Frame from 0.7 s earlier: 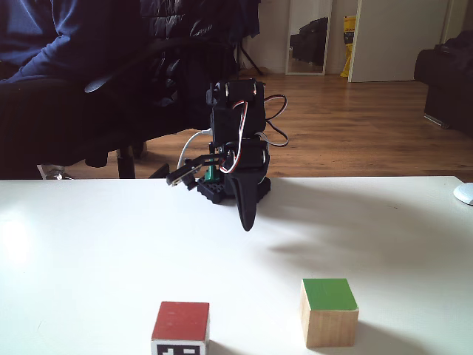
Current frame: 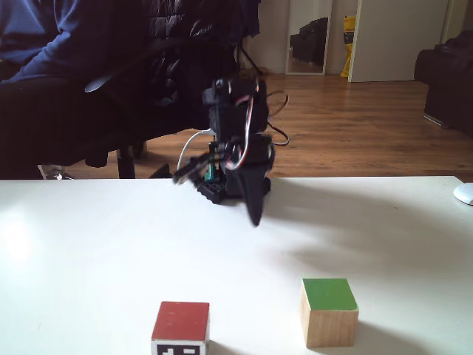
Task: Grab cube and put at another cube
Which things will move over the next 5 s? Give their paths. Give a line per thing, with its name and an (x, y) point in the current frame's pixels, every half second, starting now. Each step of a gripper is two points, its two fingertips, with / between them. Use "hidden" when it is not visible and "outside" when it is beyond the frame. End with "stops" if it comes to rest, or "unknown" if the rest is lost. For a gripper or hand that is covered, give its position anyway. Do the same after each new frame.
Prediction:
wooden cube with green top: (329, 313) (329, 313) (329, 313) (329, 313) (329, 313) (329, 313) (329, 312) (320, 298) (265, 264) (200, 251) (188, 274)
gripper: (255, 229)/(255, 229) (299, 220)/(300, 221) (316, 234)/(321, 244) (327, 241)/(335, 259) (337, 250)/(350, 278) (327, 286)/(338, 327) (325, 305)/(334, 351) (330, 312)/(336, 339) (274, 249)/(267, 263) (200, 255)/(181, 269) (200, 276)/(181, 294)

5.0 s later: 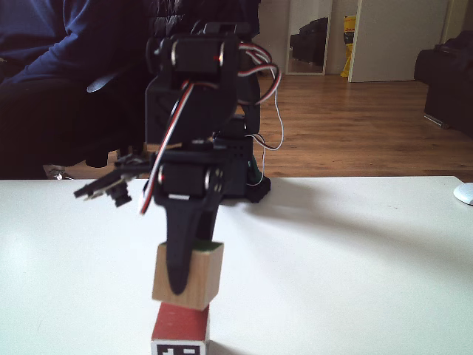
wooden cube with green top: (188, 274) (186, 286) (184, 297) (179, 306) stops
gripper: (200, 276)/(181, 294) (199, 290)/(180, 311) (199, 294)/(169, 329) (190, 298)/(148, 339) (226, 252)/(188, 295) (290, 195)/(291, 207) (274, 230)/(280, 228) (264, 232)/(267, 227) (249, 231)/(249, 231) (238, 231)/(238, 231) (236, 231)/(236, 231)

